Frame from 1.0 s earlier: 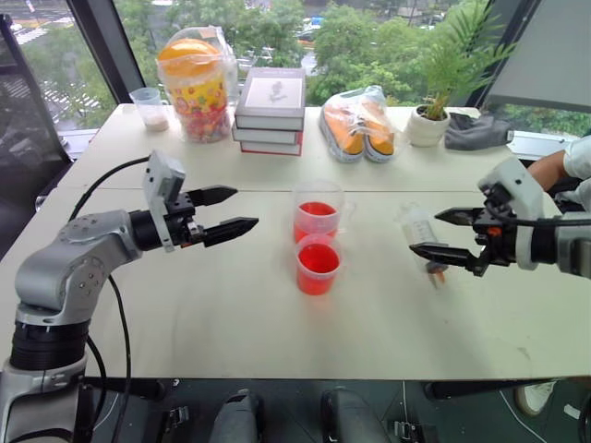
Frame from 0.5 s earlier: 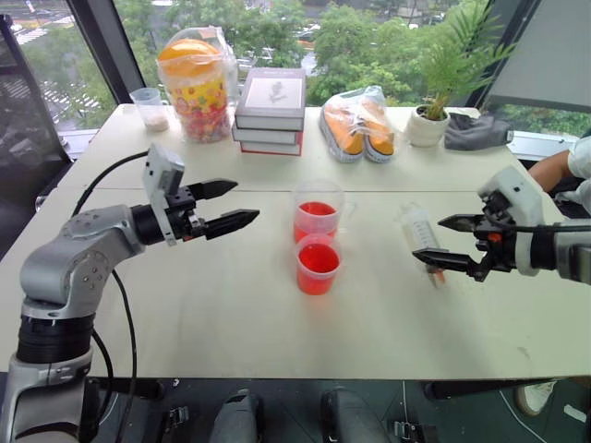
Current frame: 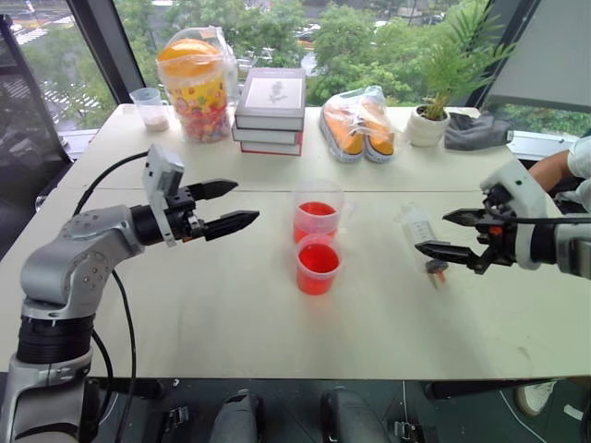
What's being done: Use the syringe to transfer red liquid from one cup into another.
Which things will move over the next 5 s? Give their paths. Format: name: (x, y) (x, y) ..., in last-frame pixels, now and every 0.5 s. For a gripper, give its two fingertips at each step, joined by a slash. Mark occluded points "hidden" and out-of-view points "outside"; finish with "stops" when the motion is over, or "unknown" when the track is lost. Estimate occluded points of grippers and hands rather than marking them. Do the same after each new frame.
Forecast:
large clear plastic syringe: (422, 242) (424, 240) (426, 239) (414, 217) (362, 194) (319, 182) (315, 185) (313, 187) (312, 186) (311, 183) (309, 180)
left gripper: (260, 213)/(239, 184) (265, 215)/(243, 186) (269, 217)/(246, 188) (273, 212)/(250, 183) (278, 200)/(256, 169) (286, 187)/(266, 157) (316, 154)/(296, 129) (329, 141)/(315, 125) (324, 135)/(319, 130) (321, 129)/(316, 125) (319, 124)/(314, 120)
right gripper: (414, 246)/(441, 218) (410, 241)/(431, 221) (407, 236)/(422, 224) (392, 211)/(403, 205) (343, 184)/(361, 177) (302, 168)/(325, 162) (298, 175)/(321, 166) (295, 179)/(319, 169) stops

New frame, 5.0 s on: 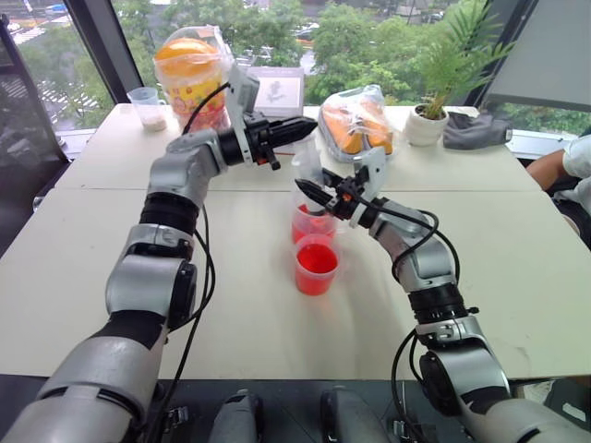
large clear plastic syringe: (309, 180) (307, 180) (329, 131) (321, 174) (321, 178) (320, 181) (314, 184) (312, 190) (338, 193) (382, 196) (425, 200)
left gripper: (319, 124)/(314, 120) (307, 134)/(287, 111) (293, 133)/(272, 109) (303, 137)/(286, 113) (319, 125)/(304, 106) (327, 115)/(321, 107) (323, 118)/(319, 113) (322, 127)/(318, 121) (313, 143)/(306, 133) (297, 168)/(285, 151) (281, 194)/(264, 169)
right gripper: (294, 179)/(315, 167) (290, 184)/(311, 169) (309, 132)/(333, 123) (301, 177)/(327, 166) (300, 183)/(326, 171) (299, 187)/(324, 174) (293, 188)/(318, 174) (290, 188)/(315, 174) (317, 189)/(339, 176) (361, 191)/(378, 182) (406, 193)/(417, 188)

